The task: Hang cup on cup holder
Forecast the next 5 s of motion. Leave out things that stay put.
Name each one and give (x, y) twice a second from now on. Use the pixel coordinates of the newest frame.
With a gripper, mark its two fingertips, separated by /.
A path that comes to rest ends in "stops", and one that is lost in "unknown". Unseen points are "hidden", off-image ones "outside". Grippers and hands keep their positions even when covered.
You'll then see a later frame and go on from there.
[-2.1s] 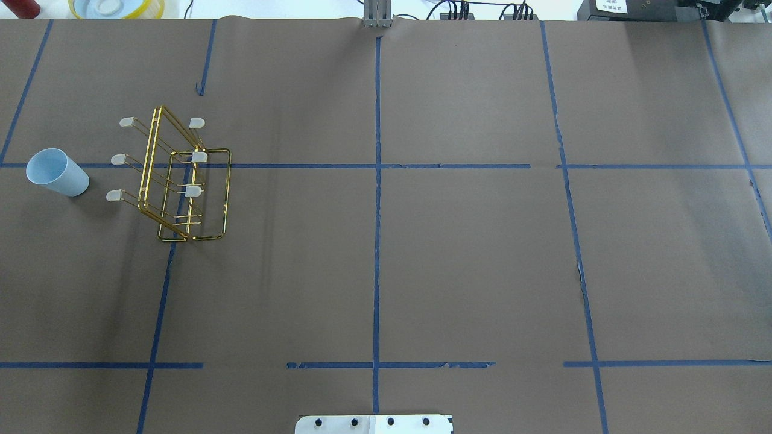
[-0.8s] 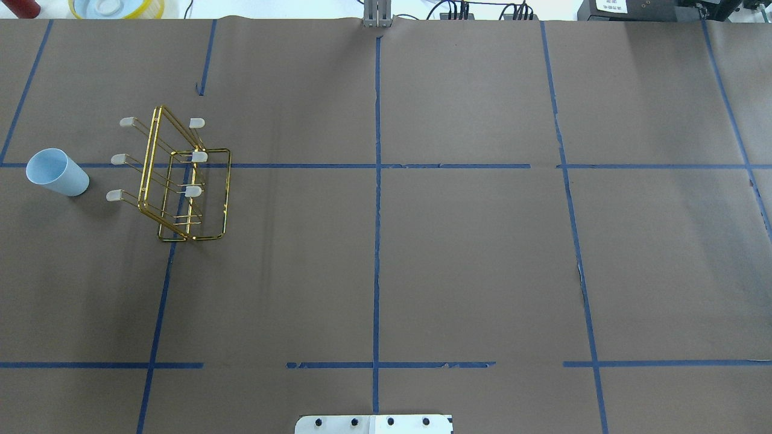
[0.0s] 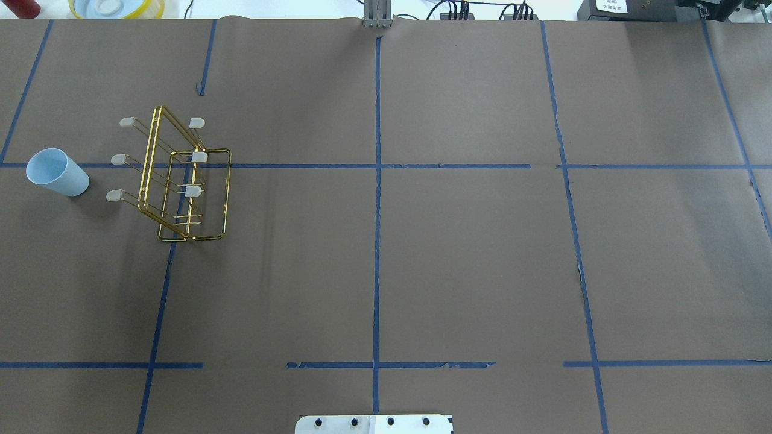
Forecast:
light blue cup: (58, 172) (58, 172) (58, 172) (58, 172) (58, 172) (58, 172) (58, 172) (59, 171) (59, 171) (57, 169) (38, 152)
robot's left gripper: outside outside/(22, 175) (19, 194)/(68, 185) (22, 197)/(69, 184) (19, 190)/(65, 175) (25, 180)/(70, 165) (36, 175)/(80, 161) (43, 175)/(87, 161) (39, 175)/(83, 161) (42, 175)/(85, 162) (42, 159)/(74, 148)

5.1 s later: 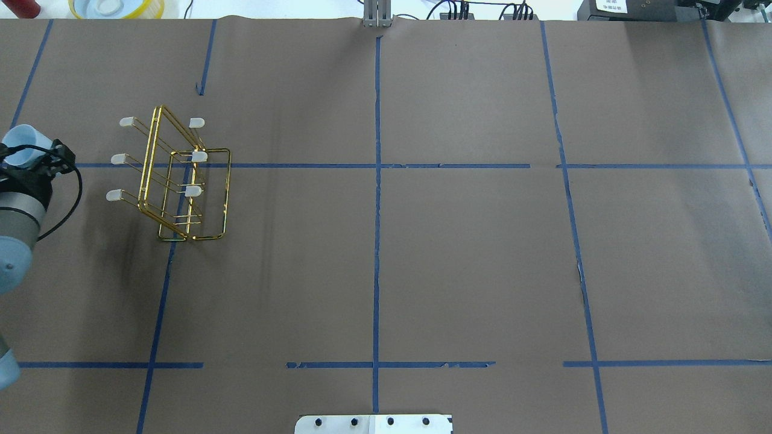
light blue cup: (34, 148) (20, 141) (5, 134) (3, 122) (3, 113) (12, 115) (30, 131) (55, 144) (73, 155) (87, 162) (100, 169)
robot's left gripper: (29, 154)/(61, 142) outside/(2, 132) outside outside (10, 121)/outside (36, 120)/outside (57, 130)/(13, 118) (76, 140)/(34, 133) (110, 146)/(71, 140) (124, 153)/(85, 148) (127, 161)/(90, 155)

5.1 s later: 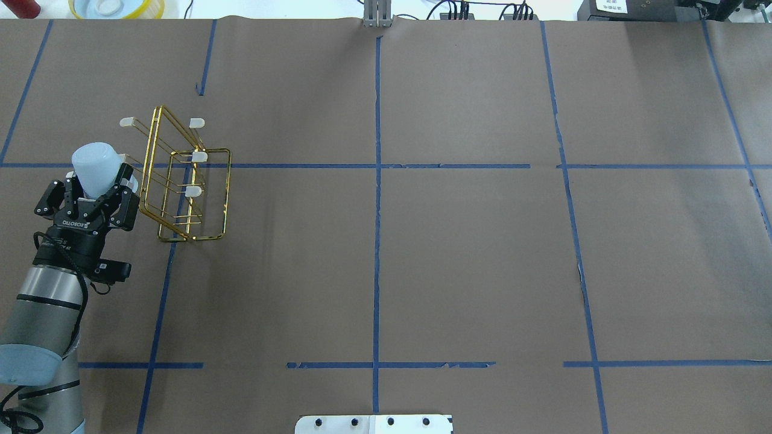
light blue cup: (104, 171) (113, 180) (122, 189) (131, 198) stops
robot's left gripper: (128, 162)/(91, 157) (129, 166)/(85, 159) (128, 166)/(75, 158) (111, 170)/(51, 150) (89, 162)/(26, 122) (50, 131)/(0, 82) outside outside outside outside outside

